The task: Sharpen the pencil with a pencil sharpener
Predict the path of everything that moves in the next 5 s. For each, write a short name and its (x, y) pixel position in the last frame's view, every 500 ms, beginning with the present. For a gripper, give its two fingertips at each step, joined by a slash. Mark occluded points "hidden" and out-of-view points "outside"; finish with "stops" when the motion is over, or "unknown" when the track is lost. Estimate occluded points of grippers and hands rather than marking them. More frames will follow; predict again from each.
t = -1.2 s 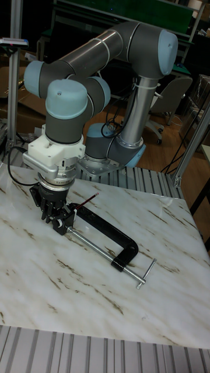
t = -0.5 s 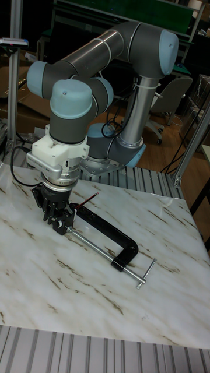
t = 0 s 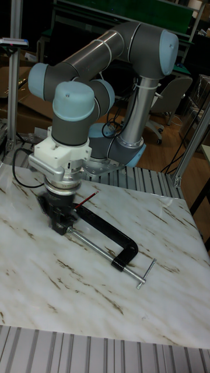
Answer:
black pencil sharpener with crank: (64, 222) (64, 222) (64, 224) (64, 224) (64, 224) (64, 225) (64, 225) (64, 226) (63, 227) (62, 229) (62, 229)
red pencil: (86, 201) (85, 202) (84, 202) (84, 202) (84, 202) (84, 203) (84, 203) (84, 203) (82, 204) (81, 205) (81, 205)
black two-finger gripper: (50, 226)/(55, 229) (53, 231)/(58, 234) (55, 236)/(60, 239) (56, 239)/(61, 242) (56, 241)/(61, 244) (55, 243)/(60, 246) (54, 244)/(59, 247) (51, 245)/(57, 248) (48, 246)/(54, 249) (44, 247)/(51, 250) (40, 242)/(50, 246)

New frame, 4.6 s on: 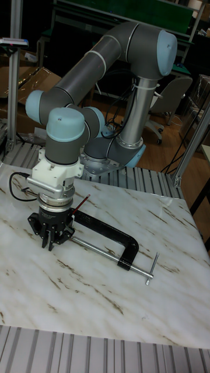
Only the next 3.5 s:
black two-finger gripper: (44, 247)/(50, 250) (40, 240)/(50, 244) (36, 233)/(50, 238) (38, 235)/(50, 239) (42, 239)/(49, 242) (46, 240)/(51, 242) (54, 230)/(58, 232) (61, 221)/(66, 222)

